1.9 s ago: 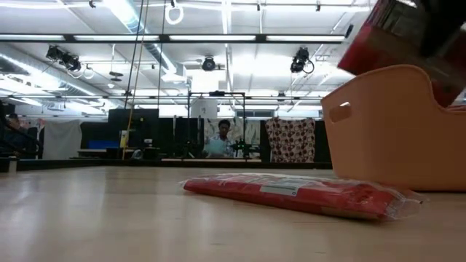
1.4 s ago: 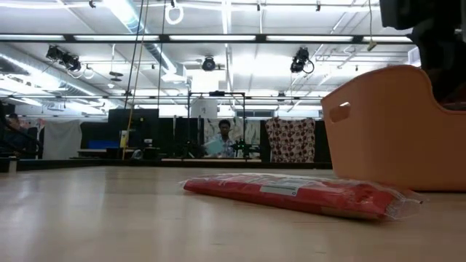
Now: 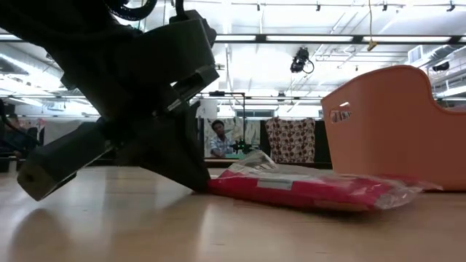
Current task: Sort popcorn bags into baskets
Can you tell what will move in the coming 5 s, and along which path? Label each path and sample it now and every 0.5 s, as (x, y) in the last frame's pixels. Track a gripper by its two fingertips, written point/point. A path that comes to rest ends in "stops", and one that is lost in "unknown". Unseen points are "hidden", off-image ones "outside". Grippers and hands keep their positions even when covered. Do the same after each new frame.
red popcorn bag: (312, 188) (313, 143) (317, 90) (332, 79) (371, 73) (431, 39) (434, 49) (426, 106) hidden hidden hidden
robot's left gripper: (210, 193)/(207, 197) (214, 101)/(214, 101) (236, 43)/(236, 43) (245, 18)/(245, 18) (223, 11)/outside (200, 13)/outside (202, 14)/outside (238, 37)/(228, 29) (230, 76)/(222, 71) (166, 45)/(159, 36) (136, 43)/(131, 35)
robot's right gripper: outside outside outside/(289, 15) (303, 63)/(295, 67) (370, 53)/(364, 57) outside/(448, 2) (442, 34)/(439, 36) (418, 91)/(409, 97) (380, 53)/(373, 61) (360, 25)/(353, 37) (358, 36)/(351, 49)

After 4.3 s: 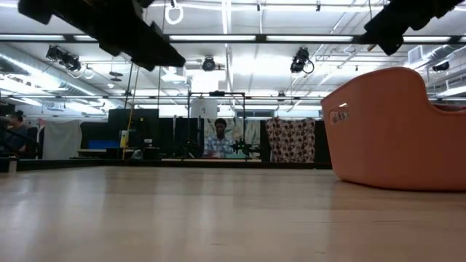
robot's left gripper: (187, 62)/(180, 55) (144, 43)/(138, 35) (127, 44)/(124, 36) (121, 57)/(118, 51) (119, 77)/(116, 76) (120, 74)/(117, 71) stops
robot's right gripper: (365, 29)/(358, 42) (358, 25)/(351, 38) (359, 47)/(352, 59) (357, 57)/(350, 67) (349, 67)/(347, 75) stops

